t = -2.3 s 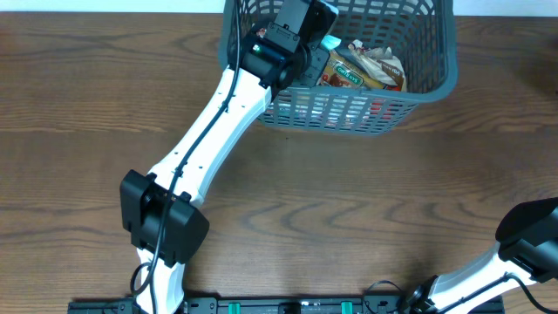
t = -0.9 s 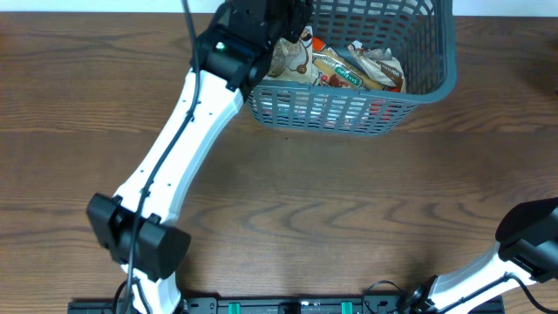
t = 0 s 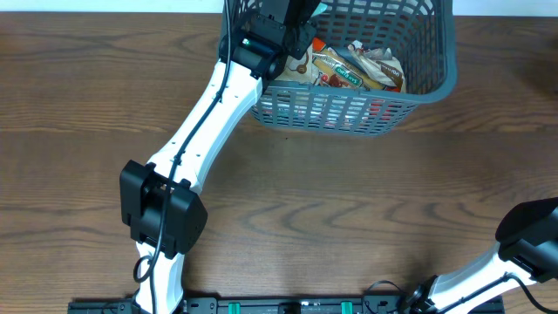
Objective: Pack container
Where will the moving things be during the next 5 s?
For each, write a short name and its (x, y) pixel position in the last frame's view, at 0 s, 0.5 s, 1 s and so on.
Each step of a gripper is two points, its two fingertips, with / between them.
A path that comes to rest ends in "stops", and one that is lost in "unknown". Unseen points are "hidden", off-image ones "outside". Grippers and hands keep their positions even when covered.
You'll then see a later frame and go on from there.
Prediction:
light blue snack packet: (308, 11) (304, 31) (325, 51) (341, 68) stops
robot's left gripper: (299, 12)/(301, 13) (296, 31)/(298, 32) (281, 19)/(313, 43) (277, 2)/(312, 29) outside (139, 43)/(205, 73) (12, 176)/(102, 190) outside/(57, 231) outside/(51, 236) (3, 216)/(91, 211) (77, 188)/(144, 186)

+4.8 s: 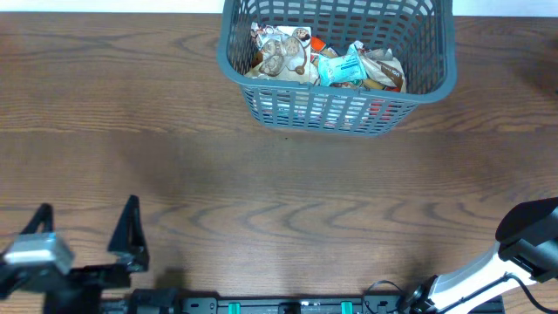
robot's left gripper: (49, 205)/(126, 205) (110, 173)/(163, 170) (127, 182)/(170, 175) stops
robot's right gripper: outside outside outside outside outside outside outside outside (529, 115)/outside (450, 150)/(506, 162) (419, 161)/(471, 166)

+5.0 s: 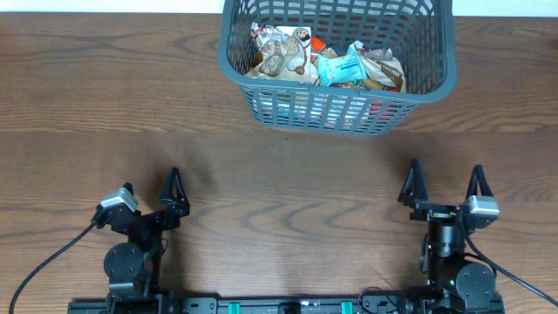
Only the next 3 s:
robot's right gripper: (419, 161)/(471, 166) (390, 174)/(438, 170) (384, 178)/(432, 172) stops

